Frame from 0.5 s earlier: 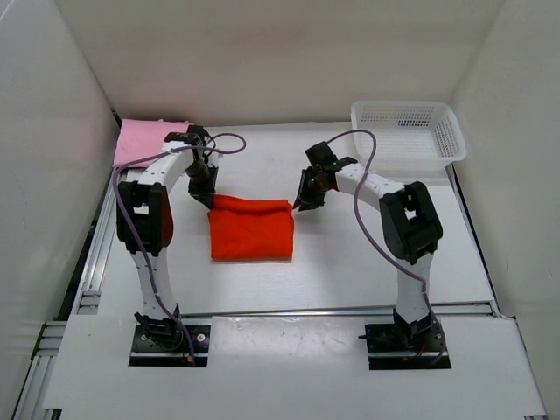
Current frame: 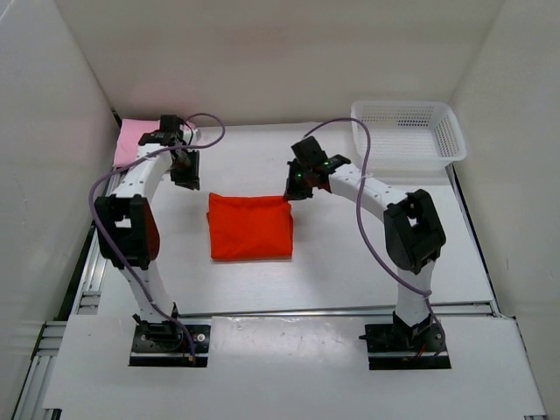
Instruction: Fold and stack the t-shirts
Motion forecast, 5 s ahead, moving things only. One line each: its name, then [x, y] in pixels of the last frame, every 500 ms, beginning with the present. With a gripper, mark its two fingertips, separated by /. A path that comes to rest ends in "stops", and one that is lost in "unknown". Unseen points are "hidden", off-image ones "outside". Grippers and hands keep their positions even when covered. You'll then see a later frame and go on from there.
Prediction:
folded orange t-shirt: [250, 228] [250, 225] [249, 223] [249, 222] [246, 216] [219, 181] [194, 148] [170, 140] [158, 142] [155, 145] [154, 145]
robot's left gripper: [196, 188]/[200, 188] [218, 207]/[225, 207] [197, 198]/[219, 195] [210, 231]/[229, 222] [228, 228]/[229, 227] [192, 176]/[193, 175] [171, 140]/[172, 140] [137, 133]/[138, 133] [105, 138]/[127, 133] [115, 161]/[143, 156] [129, 261]/[159, 253]
robot's right gripper: [285, 198]/[285, 198] [279, 202]/[279, 202] [285, 195]/[293, 199] [286, 224]/[296, 228] [281, 224]/[288, 227] [300, 221]/[308, 225] [303, 223]/[311, 227] [306, 226]/[314, 229] [305, 226]/[314, 229] [307, 224]/[317, 227] [334, 257]/[346, 262]

